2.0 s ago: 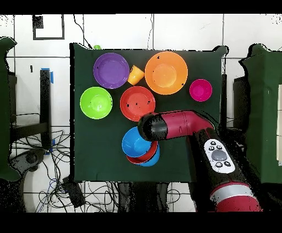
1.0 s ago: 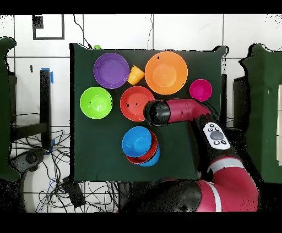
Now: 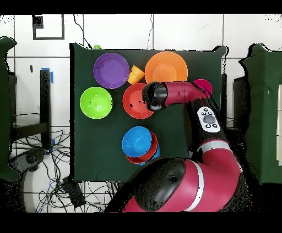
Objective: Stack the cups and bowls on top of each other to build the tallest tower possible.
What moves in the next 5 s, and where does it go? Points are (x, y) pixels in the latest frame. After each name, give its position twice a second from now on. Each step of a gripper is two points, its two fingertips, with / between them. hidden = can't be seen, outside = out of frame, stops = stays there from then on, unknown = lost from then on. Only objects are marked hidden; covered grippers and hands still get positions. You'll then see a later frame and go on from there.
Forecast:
red bowl: (140, 101) (141, 102) (146, 105) (146, 108) (141, 115) (139, 122) (140, 131) (144, 142) (147, 153) (145, 157) (143, 154)
blue bowl: (137, 142) (137, 142) (137, 142) (137, 143) (135, 148) (133, 154) (131, 159) (127, 162) (122, 164) (119, 167) (118, 170)
red bowl: (141, 147) (141, 147) (141, 147) (141, 148) (139, 151) (137, 155) (136, 160) (132, 164) (127, 169) (123, 172) (122, 175)
blue bowl: (145, 152) (145, 152) (145, 152) (145, 153) (143, 156) (142, 159) (141, 162) (137, 167) (133, 172) (129, 175) (129, 177)
gripper: (152, 101)/(155, 101) (152, 100)/(155, 100) (158, 108)/(158, 108) (160, 112)/(160, 112) (155, 119)/(155, 119) (153, 127)/(153, 127) (154, 134)/(154, 134) (158, 146)/(158, 146) (163, 157)/(163, 157) (161, 160)/(161, 160) (158, 158)/(158, 158)

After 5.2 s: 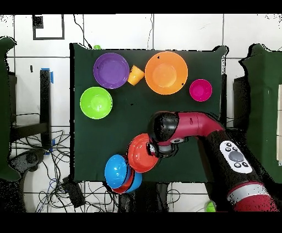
red bowl: (143, 153) (144, 152) (142, 149) (128, 146) (106, 150) (100, 166) (106, 178) (106, 177) (103, 177) (111, 184) (116, 188)
gripper: (158, 157)/(158, 157) (159, 156)/(159, 156) (159, 153)/(159, 153) (145, 148)/(145, 148) (119, 149)/(119, 149) (114, 167)/(114, 167) (122, 184)/(122, 184) (118, 177)/(118, 177) (113, 177)/(113, 177) (123, 184)/(123, 184) (122, 186)/(130, 185)

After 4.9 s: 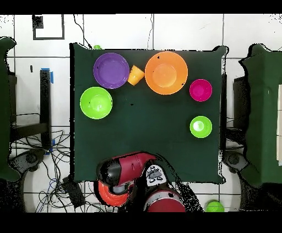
red bowl: (115, 188) (116, 189) (117, 188) (122, 182) (128, 178) (139, 173) (152, 165) (156, 161) (155, 160) (143, 149) (141, 149)
blue bowl: hidden hidden hidden hidden hidden hidden hidden hidden (168, 161) (169, 159) (180, 173)
red bowl: hidden hidden hidden hidden hidden hidden hidden hidden hidden (174, 160) (181, 169)
gripper: (125, 185)/(127, 185) (122, 186)/(130, 185) (123, 185)/(131, 184) (132, 177)/(132, 177) (136, 173)/(136, 173) (146, 168)/(146, 168) (160, 157)/(160, 157) (165, 153)/(165, 153) (163, 153)/(166, 151) (159, 148)/(165, 143) (154, 145)/(161, 140)

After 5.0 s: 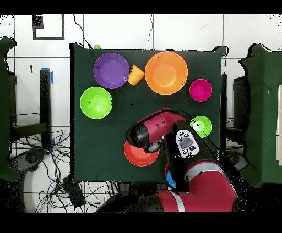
red bowl: (141, 149) (141, 149) (141, 149) (141, 149) (141, 149) (144, 150) (144, 151) (143, 151) (143, 150) (151, 147) (157, 143)
gripper: (154, 145)/(161, 140) (151, 148)/(158, 144) (150, 150)/(158, 146) (153, 146)/(161, 143) (155, 147)/(162, 144) (156, 146)/(158, 145) (156, 146)/(158, 145) (156, 147)/(158, 145) (155, 146)/(157, 146) (166, 148)/(166, 148) (172, 146)/(172, 146)

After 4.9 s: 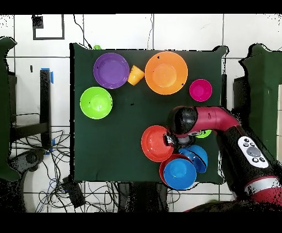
red bowl: (158, 144) (153, 142) (152, 140) (159, 141) (163, 144) (172, 160) (180, 171) (184, 176) (183, 176) stops
gripper: (172, 147)/(172, 147) (169, 145)/(169, 145) (166, 145)/(166, 145) (174, 146)/(174, 146) (177, 149)/(177, 149) (185, 162)/(185, 162) (194, 174)/(194, 174) (199, 177)/(199, 177) (197, 182)/(202, 178) stops

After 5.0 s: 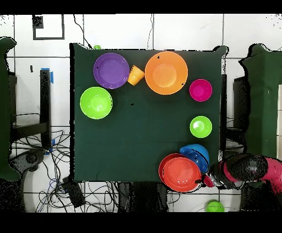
gripper: (196, 182)/(201, 178) (196, 182)/(201, 178) (190, 174)/(196, 170) (180, 145)/(186, 141) (174, 127)/(181, 123) (167, 120)/(174, 116) (158, 103)/(166, 100) (149, 98)/(157, 95) (153, 98)/(161, 95) (158, 95)/(166, 92) (160, 95)/(168, 93)

